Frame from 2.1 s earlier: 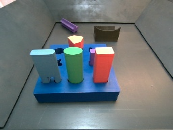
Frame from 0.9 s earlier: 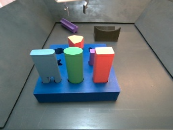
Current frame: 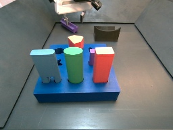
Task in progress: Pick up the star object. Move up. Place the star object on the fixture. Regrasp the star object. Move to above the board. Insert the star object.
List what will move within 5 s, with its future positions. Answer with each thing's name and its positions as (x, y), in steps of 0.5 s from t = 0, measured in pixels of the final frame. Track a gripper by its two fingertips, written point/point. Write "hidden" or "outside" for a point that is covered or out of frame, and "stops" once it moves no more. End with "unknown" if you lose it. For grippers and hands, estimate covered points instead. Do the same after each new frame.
purple star peg: (69, 26) (69, 26) (69, 26) (68, 26) (68, 26) (69, 26) (69, 22) (69, 18) (68, 14) (68, 10) (68, 5)
gripper: (81, 23)/(69, 25) (79, 26)/(67, 29) (76, 27)/(65, 29) (73, 29)/(66, 30) (73, 29)/(68, 30) (74, 28)/(69, 30) (74, 24)/(69, 26) (74, 20)/(68, 21) (74, 16)/(68, 18) (74, 13)/(68, 14) (73, 8)/(67, 9)

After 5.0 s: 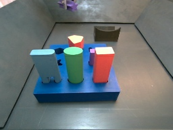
purple star peg: (68, 5) (68, 1) hidden hidden hidden hidden (96, 3) (99, 5) (103, 6) (106, 7) (108, 10)
gripper: (73, 8)/(67, 9) (73, 2)/(67, 3) outside outside outside (97, 1)/(88, 2) (102, 5)/(93, 5) (105, 5)/(96, 5) (109, 5)/(100, 5) (113, 5)/(104, 5) (114, 12)/(105, 11)

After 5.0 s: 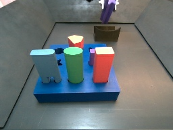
purple star peg: (108, 10) (108, 21) (108, 25) (108, 26) stops
gripper: (114, 12)/(105, 11) (113, 24)/(105, 23) (118, 26)/(100, 25) (121, 14)/(102, 14) (125, 1)/outside outside outside outside outside outside outside

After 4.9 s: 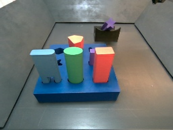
purple star peg: (108, 26) (108, 26) (108, 26) (108, 26) (109, 23) (112, 9) (110, 4) (106, 0) (94, 0) (85, 1) (75, 11)
gripper: outside outside (120, 14)/(102, 13) (118, 24)/(101, 24) (115, 23)/(107, 22) (118, 9)/(109, 8) outside outside outside outside outside

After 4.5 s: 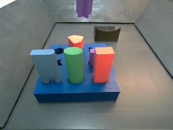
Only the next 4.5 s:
purple star peg: (85, 1) (75, 11) (64, 21) (56, 29) (49, 35) (45, 40) (47, 40) (48, 40) (49, 41) (50, 47)
blue board with pegs: (77, 73) (77, 73) (77, 73) (77, 73) (77, 73) (77, 73) (77, 73) (77, 73) (75, 72) (73, 71)
gripper: outside outside (75, 4)/(58, 2) (63, 28)/(49, 26) (52, 31)/(40, 29) (49, 32)/(38, 30) (51, 33)/(41, 30) (53, 33)/(43, 30) (55, 34)/(45, 31) (56, 44)/(46, 40)

